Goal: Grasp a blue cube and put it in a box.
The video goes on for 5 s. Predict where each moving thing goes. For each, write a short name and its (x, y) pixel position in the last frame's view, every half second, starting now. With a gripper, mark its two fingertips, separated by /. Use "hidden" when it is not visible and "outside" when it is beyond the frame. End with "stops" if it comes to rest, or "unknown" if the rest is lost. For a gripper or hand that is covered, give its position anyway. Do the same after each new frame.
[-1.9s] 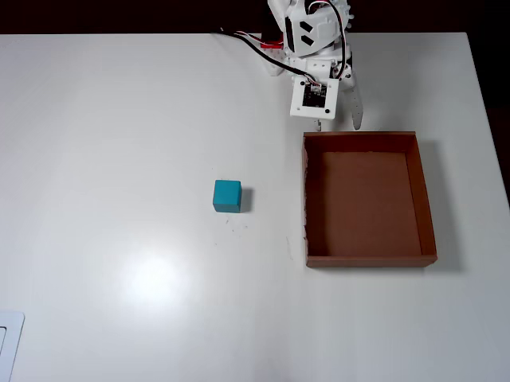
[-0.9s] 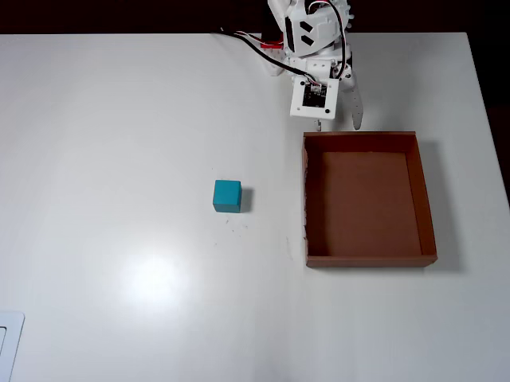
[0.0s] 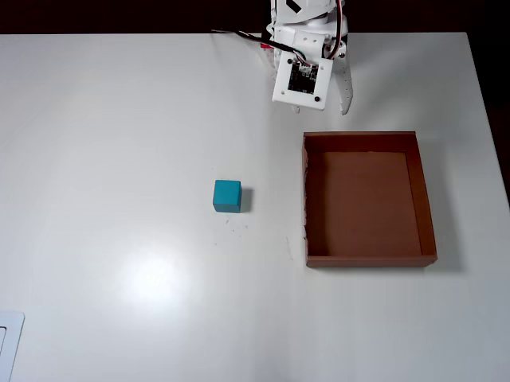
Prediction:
blue cube: (227, 197) (227, 197) (227, 197) (227, 197) (227, 197) (228, 197) (228, 197) (228, 196) (238, 193) (268, 181) hidden
white robot gripper: (297, 112)/(344, 114) (229, 119)/(279, 123) (206, 148)/(253, 152) (203, 177)/(245, 181) (205, 184)/(246, 188) (208, 191)/(247, 195) (213, 197)/(246, 201) (214, 196)/(246, 200) (223, 192)/(257, 196) (261, 177)/(299, 181) (316, 159)/(354, 162)

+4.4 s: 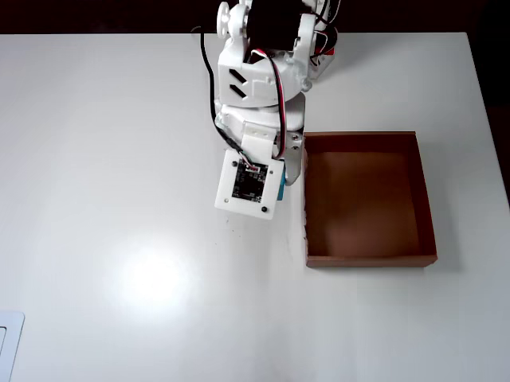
blue cube: (268, 181) hidden hidden hidden hidden hidden hidden (365, 187) stops
white robot gripper: (250, 181)/(288, 185) (305, 163)/(343, 166) (349, 153)/(388, 155) (354, 175)/(388, 178) (353, 186)/(386, 189) (350, 187)/(383, 190) (341, 177)/(384, 181) (339, 144)/(390, 146) (315, 123)/(365, 122) (312, 126)/(357, 125) (308, 129)/(349, 128)

